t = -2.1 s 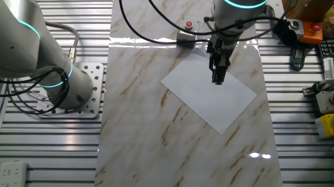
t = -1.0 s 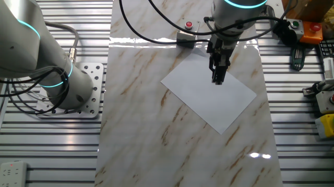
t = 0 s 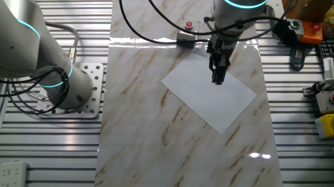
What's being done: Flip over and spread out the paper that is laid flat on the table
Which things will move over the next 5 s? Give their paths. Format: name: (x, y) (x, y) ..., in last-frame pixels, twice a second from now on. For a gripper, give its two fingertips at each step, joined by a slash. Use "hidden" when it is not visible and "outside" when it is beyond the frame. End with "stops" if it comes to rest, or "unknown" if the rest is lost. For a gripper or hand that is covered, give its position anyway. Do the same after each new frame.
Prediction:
gripper: (212, 54)/(215, 81) (212, 55)/(215, 80) (211, 60)/(214, 76) (212, 68)/(212, 68) (212, 68)/(212, 68) (211, 66)/(211, 66) (211, 66)/(211, 66) (211, 66)/(211, 66) (213, 78)/(213, 78) (218, 99)/(218, 99) (217, 111)/(217, 111)

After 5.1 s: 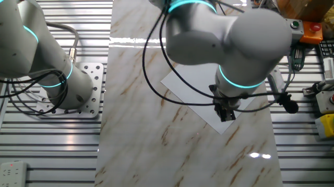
gripper: (218, 112)/(218, 112) (218, 118)/(218, 118) (220, 123)/(220, 123) (221, 126)/(221, 126) (221, 128)/(221, 128) (221, 128)/(221, 129) (219, 124)/(222, 134) stops

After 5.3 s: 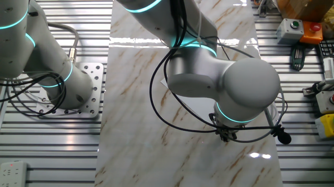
gripper: (219, 124)/(222, 134) (219, 124)/(222, 134) (219, 124)/(222, 134) (219, 124)/(222, 134) (219, 124)/(222, 134) (220, 125)/(222, 132) (220, 129)/(220, 129) (221, 129)/(221, 129) (225, 122)/(226, 125) (228, 104)/(231, 114) (229, 94)/(231, 104)

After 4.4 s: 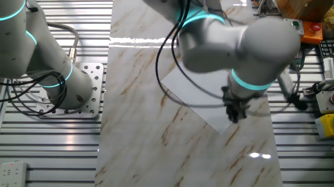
gripper: (227, 108)/(230, 118) (228, 96)/(231, 107) (227, 79)/(229, 89) (219, 70)/(219, 75) (210, 61)/(210, 65) (209, 58)/(209, 62) stops

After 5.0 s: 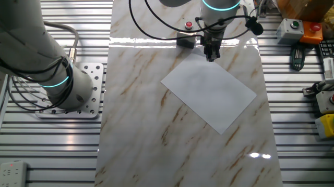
gripper: (208, 56)/(209, 60) (209, 56)/(209, 60) (209, 55)/(209, 60) (209, 53)/(208, 58) (207, 52)/(206, 56) (205, 52)/(204, 56) (206, 49)/(205, 53) (204, 49)/(203, 53) stops

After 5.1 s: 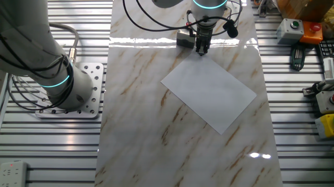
white paper sheet: (208, 89) (208, 89) (209, 88) (209, 85) (210, 76) (210, 64) (208, 52) (206, 43) (207, 35) (210, 29) (211, 27)
gripper: (203, 51)/(202, 55) (202, 53)/(202, 54) (202, 53)/(202, 53) (204, 47)/(204, 47) (205, 38)/(205, 38) (207, 26)/(207, 26) (207, 12)/(207, 12) (205, 3)/(205, 3) outside outside outside

